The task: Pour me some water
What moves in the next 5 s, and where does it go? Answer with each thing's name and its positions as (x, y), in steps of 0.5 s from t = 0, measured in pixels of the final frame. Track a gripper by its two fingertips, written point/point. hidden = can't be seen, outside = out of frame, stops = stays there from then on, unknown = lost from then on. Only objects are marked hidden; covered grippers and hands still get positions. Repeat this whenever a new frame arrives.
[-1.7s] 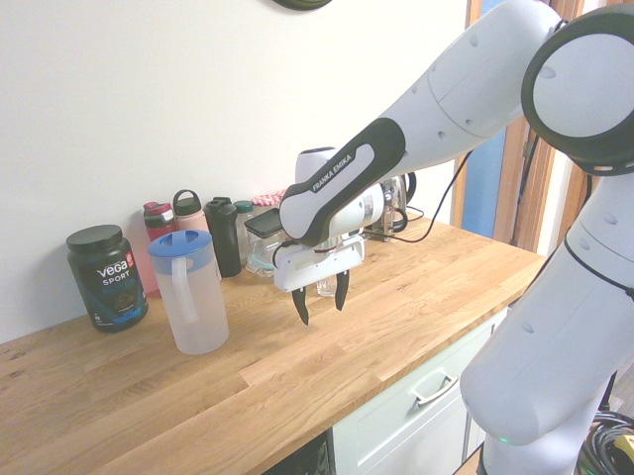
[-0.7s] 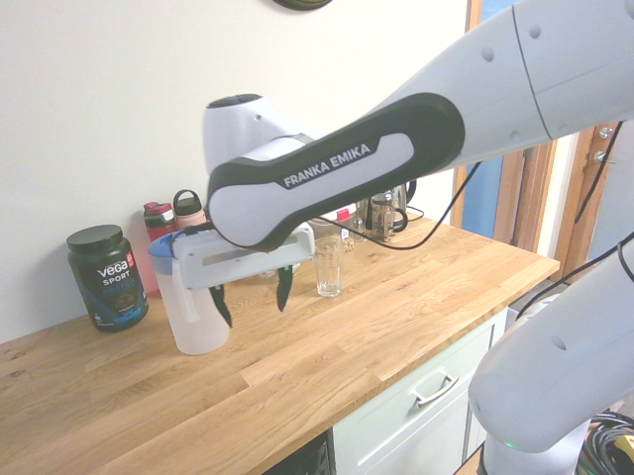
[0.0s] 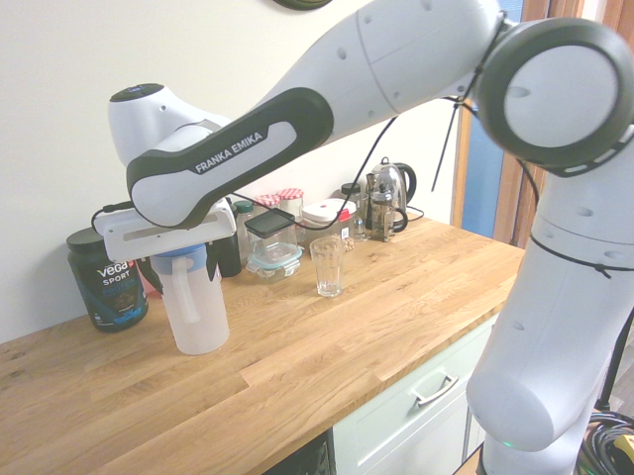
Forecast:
translucent pitcher with blue lid: (190, 292) (190, 292) (190, 292) (190, 292) (188, 292) (183, 292) (207, 291) (256, 290) (305, 288) (371, 260) (397, 239)
gripper: (205, 274)/(157, 287) (192, 279)/(144, 292) (196, 274)/(149, 287) (199, 278)/(158, 290) (190, 280)/(168, 286) (183, 283)/(178, 285) (187, 284)/(183, 285) (244, 284)/(240, 286) (339, 256)/(337, 257) (403, 228)/(402, 230) (427, 208)/(427, 209)

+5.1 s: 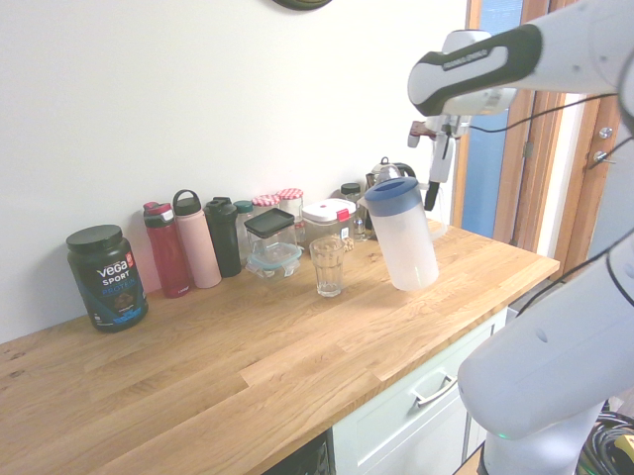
translucent pitcher with blue lid: (402, 234) (396, 232) (389, 231) (383, 230) (377, 230) (377, 233) (376, 236) (369, 243) (306, 271) (247, 285) (228, 293)
gripper: (420, 204)/(420, 205) (397, 194)/(397, 195) (388, 198)/(389, 199) (380, 197)/(380, 198) (373, 196)/(374, 197) (372, 190)/(372, 191) (398, 199)/(398, 200) (395, 220)/(393, 222) (335, 252)/(333, 254) (261, 272)/(258, 273) (230, 279)/(226, 281)

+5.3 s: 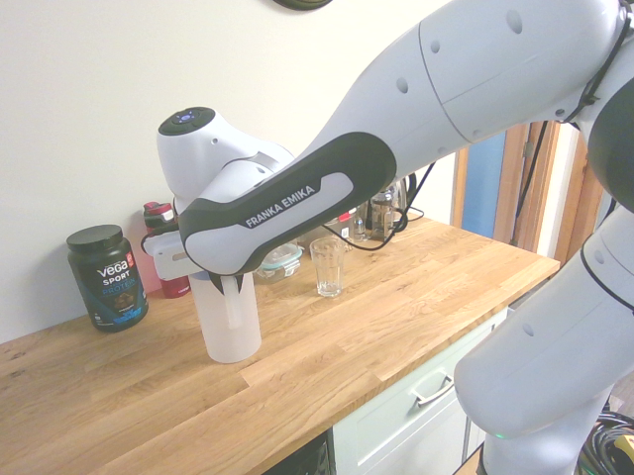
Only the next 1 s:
gripper: (233, 287)/(229, 288) (232, 290)/(229, 291) (244, 276)/(228, 280)

